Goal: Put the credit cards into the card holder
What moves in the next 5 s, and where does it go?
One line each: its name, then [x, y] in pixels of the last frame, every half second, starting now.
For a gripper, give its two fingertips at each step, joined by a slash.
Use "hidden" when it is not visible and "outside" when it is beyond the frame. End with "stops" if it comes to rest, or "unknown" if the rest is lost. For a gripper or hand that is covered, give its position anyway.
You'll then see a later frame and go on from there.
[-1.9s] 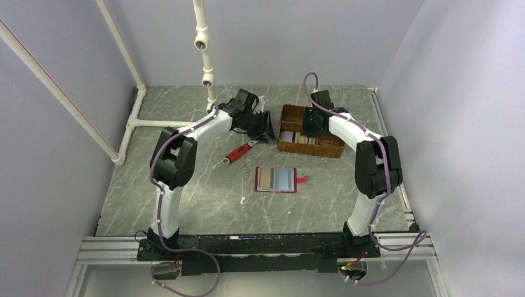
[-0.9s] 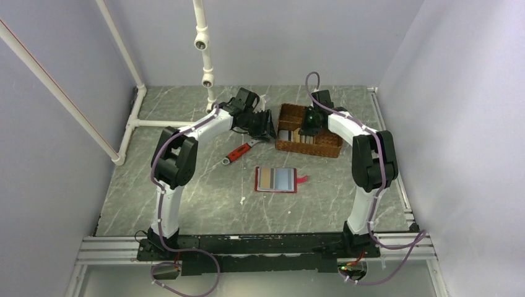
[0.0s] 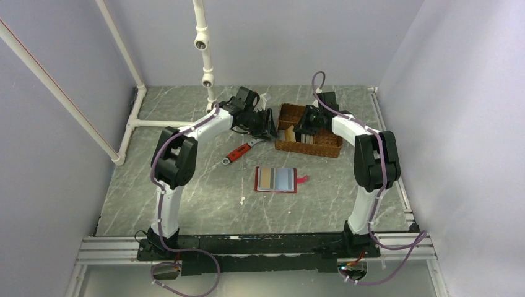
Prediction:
gold credit card: [290, 134] [290, 130] [297, 127] [300, 120] [300, 117] [299, 118] [299, 119] [297, 121] [294, 122] [291, 127] [287, 133]
silver credit card: [283, 135] [283, 135] [283, 135] [283, 135] [283, 135] [283, 135] [285, 134] [300, 128] [315, 121] [316, 132] [295, 166]
robot's left gripper: [272, 140]/[279, 138] [271, 137]/[279, 135] [279, 123]/[288, 118] [287, 124]/[295, 117] [296, 114]/[296, 114] [296, 115]/[296, 115] [296, 115]/[296, 115] [295, 113]/[295, 113] [293, 118]/[293, 118] [287, 123]/[298, 118] [265, 157]/[278, 154]
robot's right gripper: [294, 130]/[294, 130] [295, 124]/[295, 124] [302, 122]/[302, 122] [307, 113]/[307, 113] [308, 116]/[309, 117] [309, 118]/[310, 120] [309, 115]/[310, 117] [304, 113]/[304, 114] [317, 117]/[317, 117] [321, 120]/[321, 120] [286, 161]/[286, 161]

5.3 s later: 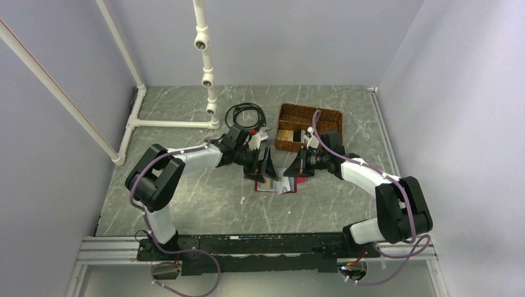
silver credit card: [284, 183] [277, 174] [274, 163] [279, 171] [282, 181] [283, 182] [281, 179] [280, 178] [278, 178] [276, 179] [274, 180]
robot's left gripper: [265, 180]/[278, 178] [271, 166]/[271, 166] [270, 158]/[270, 158] [253, 172]/[267, 168] [255, 180]/[266, 179] [256, 180]/[265, 179] stops
robot's right gripper: [284, 174]/[284, 174] [280, 167]/[281, 167] [277, 167]/[277, 168] [284, 180]/[284, 180] [287, 185]/[287, 185] [287, 186]/[287, 186] [286, 183]/[286, 183] [284, 180]/[284, 180] [281, 179]/[281, 179] [278, 174]/[283, 175] [268, 170]/[274, 171]

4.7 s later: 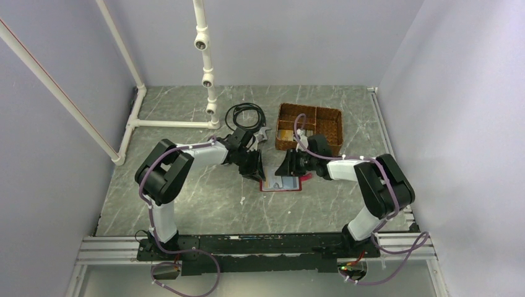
robot's left gripper: [260, 180]/[265, 180] [258, 182]/[265, 181] [256, 186]/[257, 185] [258, 186]/[258, 186] [248, 185]/[259, 185] [262, 164]/[275, 166] [263, 151]/[275, 150] [266, 142]/[277, 139] [269, 141]/[279, 138] [271, 142]/[279, 138] [273, 142]/[281, 139]
robot's right gripper: [275, 173]/[280, 174] [269, 170]/[275, 172] [275, 177]/[284, 179] [267, 182]/[276, 183] [283, 150]/[297, 150] [298, 126]/[307, 127] [298, 131]/[303, 132] [296, 133]/[300, 133] [289, 130]/[292, 131] [282, 128]/[284, 129] [280, 133]/[286, 135]

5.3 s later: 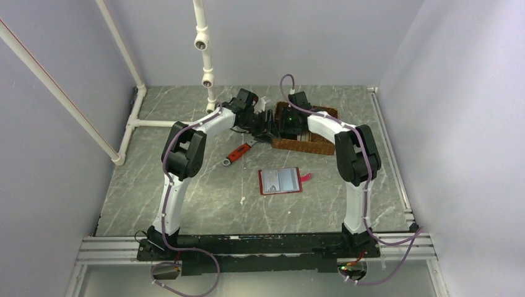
black credit card: [290, 135] [291, 135] [292, 135] [292, 135] [292, 135] [292, 135] [292, 135] [291, 133] [292, 131] [294, 128] [296, 123]
robot's left gripper: [273, 142]/[281, 139] [271, 146]/[279, 143] [272, 143]/[280, 140] [272, 143]/[280, 140] [272, 143]/[280, 139] [272, 142]/[280, 139] [272, 141]/[281, 138] [271, 141]/[279, 137] [271, 140]/[280, 136] [272, 132]/[282, 128] [280, 117]/[289, 111]
robot's right gripper: [278, 132]/[286, 133] [293, 121]/[293, 121] [290, 133]/[295, 134] [290, 132]/[297, 133] [289, 132]/[296, 133] [294, 125]/[302, 126] [293, 133]/[300, 134] [294, 132]/[294, 132] [291, 128]/[291, 128] [297, 122]/[297, 122] [303, 119]/[303, 119]

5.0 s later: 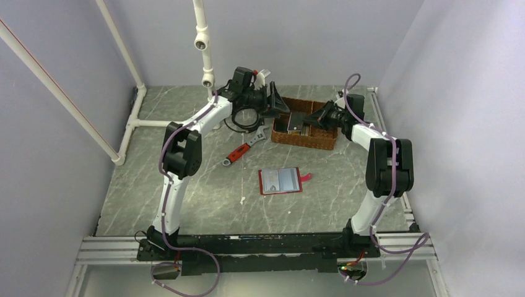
silver credit card: hidden hidden [292, 129] [289, 129] [289, 128] [289, 127] [289, 125] [288, 119] [287, 118] [281, 114] [278, 145]
robot's left gripper: [280, 116]/[289, 111] [285, 116]/[290, 111] [285, 117]/[289, 113] [287, 116]/[289, 112] [289, 117]/[290, 114] [290, 119]/[291, 118] [288, 122]/[290, 119] [287, 122]/[289, 118] [287, 117]/[287, 117] [279, 119]/[279, 119] [272, 140]/[272, 140]
robot's right gripper: [303, 119]/[303, 119] [305, 115]/[305, 115] [306, 116]/[306, 116] [307, 115]/[307, 115] [306, 113]/[306, 113] [305, 112]/[305, 112] [304, 112]/[304, 112] [304, 112]/[304, 112] [303, 115]/[303, 115] [302, 120]/[302, 120] [292, 122]/[301, 124]

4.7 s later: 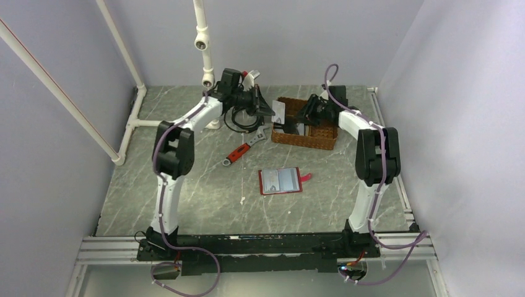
silver credit card: [278, 112] [278, 177] [276, 184] [276, 184] [275, 183] [275, 181] [276, 181] [279, 180] [285, 180] stops
robot's left gripper: [275, 115]/[275, 115] [276, 175]/[276, 175] [273, 184]/[273, 184] [272, 184]/[272, 184] [273, 183]/[273, 183] [273, 181]/[273, 181] [274, 180]/[274, 180] [277, 180]/[277, 180] [279, 181]/[279, 181] [284, 182]/[284, 182] [270, 183]/[280, 182]
robot's right gripper: [295, 117]/[299, 120] [285, 157]/[293, 157] [288, 181]/[290, 181] [291, 178]/[292, 178] [292, 178]/[293, 178] [292, 178]/[293, 178] [292, 178]/[293, 178] [292, 178]/[293, 178] [299, 178]/[302, 179] [296, 178]/[298, 179] [296, 179]/[297, 179]

